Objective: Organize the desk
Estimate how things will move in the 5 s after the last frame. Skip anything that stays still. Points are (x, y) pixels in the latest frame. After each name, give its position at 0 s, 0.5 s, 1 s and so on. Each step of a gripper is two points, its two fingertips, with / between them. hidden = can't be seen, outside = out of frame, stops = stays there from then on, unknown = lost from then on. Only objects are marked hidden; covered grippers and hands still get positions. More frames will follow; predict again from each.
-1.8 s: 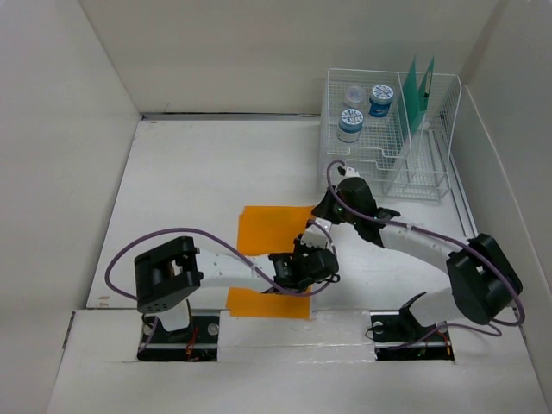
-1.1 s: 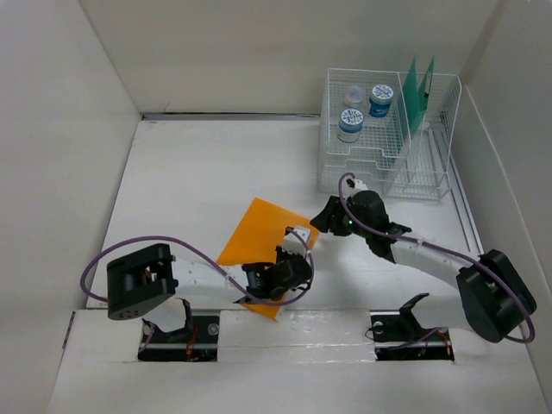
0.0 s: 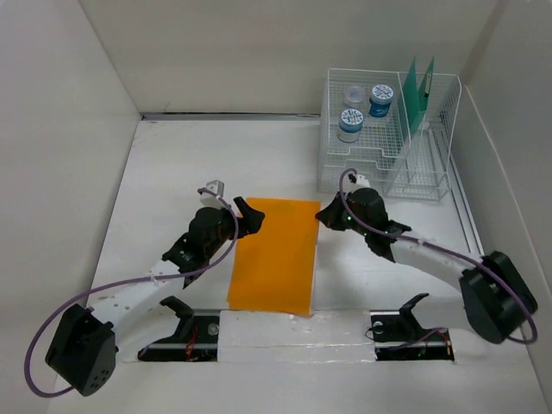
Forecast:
orange folder: (277, 255) (297, 236) (303, 233) (308, 240) (304, 241) (301, 236) (297, 230) (296, 229) (295, 227) (326, 157) (397, 81)
robot's left gripper: (243, 218)/(263, 214) (252, 230)/(272, 230) (258, 223)/(277, 225) (275, 244)/(276, 243) (271, 233)/(284, 234) (282, 232)/(283, 232) (279, 222)/(280, 223) (275, 227)/(275, 228) (270, 226)/(270, 228) (248, 197)/(263, 212) (240, 203)/(258, 211)
robot's right gripper: (317, 214)/(317, 214) (335, 194)/(335, 194) (341, 189)/(341, 189) (342, 196)/(342, 196) (341, 191)/(341, 191) (339, 195)/(339, 195) (332, 212)/(346, 210) (317, 233)/(321, 219) (312, 229)/(311, 226) (317, 193)/(319, 190) (391, 92)/(395, 91)

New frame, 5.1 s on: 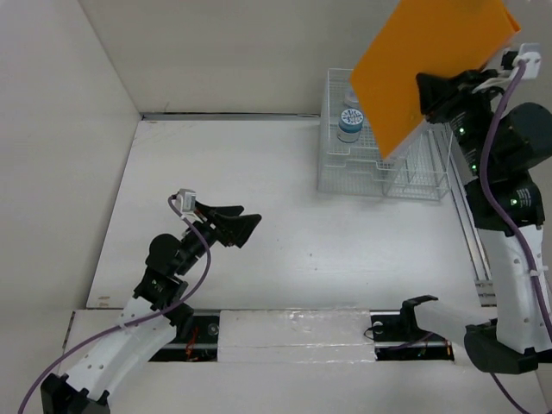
orange folder: (429, 60) (496, 69) (490, 76) (453, 82) (444, 83) (442, 89) (438, 94) (433, 100) (432, 101) (428, 104) (415, 111)
green folder: hidden (417, 97) (417, 97) (416, 97) (415, 97) (414, 97) (413, 97) (413, 97) (412, 96) (410, 96) (403, 94)
pale jar with blue patterned lid: (350, 125) (350, 125) (350, 125) (350, 125) (350, 125) (350, 125) (350, 125) (350, 125) (350, 125) (347, 124) (339, 120)
small clear jar: (354, 97) (354, 97) (354, 97) (354, 97) (354, 97) (354, 97) (354, 97) (354, 97) (354, 97) (352, 96) (345, 93)
robot's left gripper: (242, 206)/(260, 214) (250, 210)/(265, 221) (251, 211)/(266, 223) (251, 212)/(266, 223) (251, 212)/(266, 223) (254, 213)/(269, 224) stops
robot's right gripper: (422, 71)/(427, 71) (496, 67)/(502, 70) (481, 76)/(487, 78) (443, 89)/(448, 89) (436, 91)/(440, 91) (430, 104)/(434, 104) (424, 108)/(428, 108) (419, 116)/(424, 116) (419, 114)/(423, 115) (417, 111)/(422, 111) (406, 122)/(422, 123)

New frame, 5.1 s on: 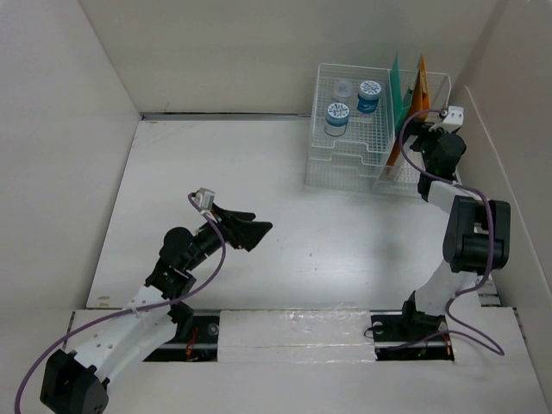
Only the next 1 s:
robot's left gripper: (254, 213)/(271, 223) (249, 209)/(268, 216) (244, 198)/(263, 206)
robot's right gripper: (402, 123)/(428, 126) (407, 118)/(434, 125) (357, 174)/(375, 160)

